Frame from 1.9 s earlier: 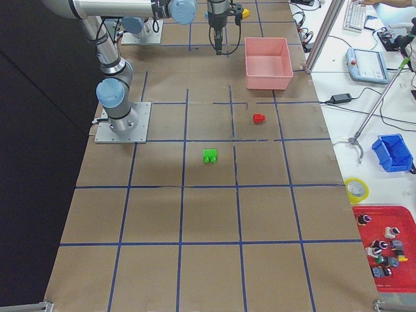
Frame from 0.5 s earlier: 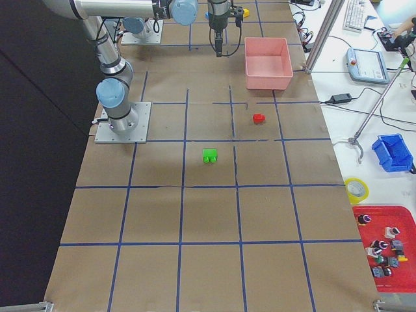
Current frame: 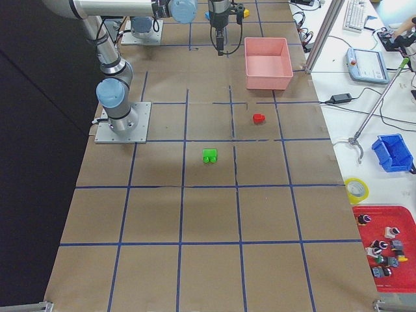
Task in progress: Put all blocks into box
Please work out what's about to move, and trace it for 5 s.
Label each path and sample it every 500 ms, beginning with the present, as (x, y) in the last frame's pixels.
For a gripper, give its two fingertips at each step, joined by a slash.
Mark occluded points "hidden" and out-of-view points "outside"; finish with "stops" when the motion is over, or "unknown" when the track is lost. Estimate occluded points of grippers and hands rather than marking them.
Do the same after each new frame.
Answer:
robot's left gripper: outside outside outside outside/(221, 1) (212, 4)/(221, 9) (214, 9)/(223, 14) (213, 13)/(222, 17) (212, 15)/(220, 20) stops
robot's right gripper: (221, 43)/(221, 56) (220, 52)/(220, 66) (224, 77)/(226, 91) (226, 99)/(230, 115) (231, 125)/(234, 141) (224, 138)/(225, 155) (219, 146)/(220, 162) (216, 147)/(216, 163) (215, 148)/(214, 164) (212, 149)/(212, 165) (210, 150)/(209, 166)

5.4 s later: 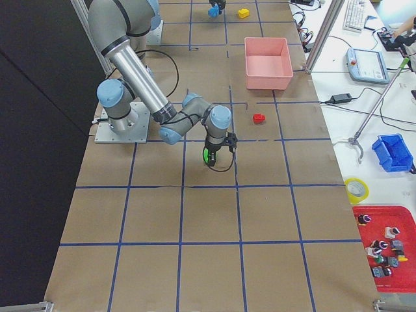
green block: (209, 155) (210, 155) (211, 155) (223, 145) (236, 135) (246, 119) (251, 97) (257, 74) (262, 58) (265, 52) (267, 50)
blue block: (215, 11) hidden hidden hidden hidden (267, 35) (267, 43) (267, 50) (266, 55) stops
robot's left gripper: (215, 14)/(220, 16) outside/(230, 1) outside outside (265, 20)/(268, 24) (270, 42)/(272, 47) (273, 43)/(276, 50) (271, 18)/(275, 25) outside outside outside
robot's right gripper: (209, 151)/(209, 166) (208, 154)/(208, 164) (210, 153)/(210, 164) (219, 150)/(219, 161) (234, 138)/(235, 150) (249, 117)/(249, 128) (257, 95)/(257, 106) (259, 74)/(258, 84) (262, 52)/(259, 61) (268, 47)/(265, 56) (267, 46)/(263, 57)

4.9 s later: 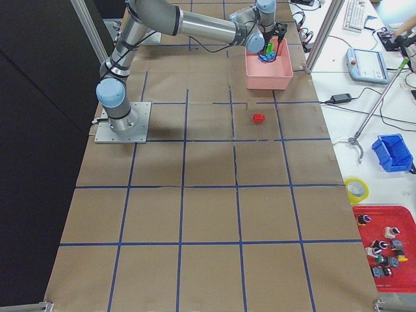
green block: (268, 48) (266, 54) (264, 61) (263, 67) hidden hidden hidden (263, 68) (263, 68) hidden hidden
robot's left gripper: outside (245, 2)/(253, 8) (240, 9)/(248, 15) (239, 10)/(247, 16) (239, 12)/(247, 17) (239, 13)/(247, 18) (240, 14)/(245, 18) (240, 11)/(246, 15) outside/(252, 1) outside (273, 13)/(276, 17)
robot's right gripper: (267, 47)/(264, 56) (268, 43)/(263, 57) (267, 49)/(266, 63) (263, 66)/(265, 80) (258, 88)/(261, 102) (255, 102)/(258, 116) (255, 109)/(259, 122) (256, 113)/(258, 126) (255, 113)/(257, 126) (255, 116)/(257, 124) (256, 116)/(257, 121)

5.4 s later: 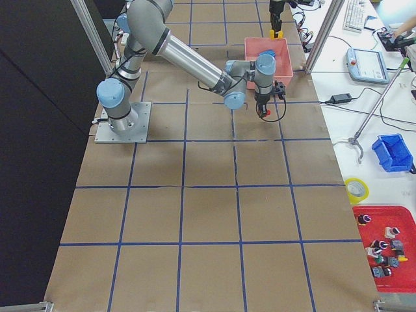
red block: (265, 112) (264, 104) (266, 87) (267, 70) (269, 52) (270, 48) (261, 59) (250, 72) stops
yellow block: (276, 34) hidden hidden hidden (274, 64) stops
robot's left gripper: (274, 34)/(276, 38) (273, 51)/(276, 56) (274, 31)/(279, 38) (267, 1)/(272, 7) outside outside outside outside outside outside outside
robot's right gripper: (260, 113)/(261, 118) (260, 104)/(261, 109) (259, 95)/(260, 100) (259, 70)/(260, 75) (265, 50)/(264, 56) (267, 48)/(266, 53) (267, 45)/(265, 55) (264, 42)/(262, 55) (250, 41)/(251, 53) (223, 33)/(224, 45) (198, 35)/(198, 48)

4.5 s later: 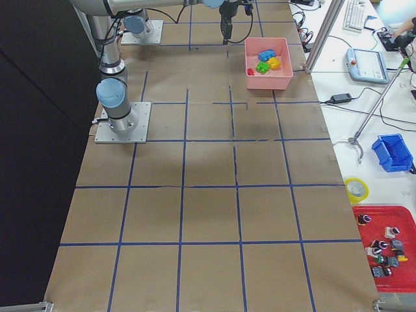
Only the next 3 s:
robot's right gripper: (222, 33)/(224, 45) (198, 36)/(198, 48) (195, 43)/(193, 56) (209, 40)/(207, 53) stops

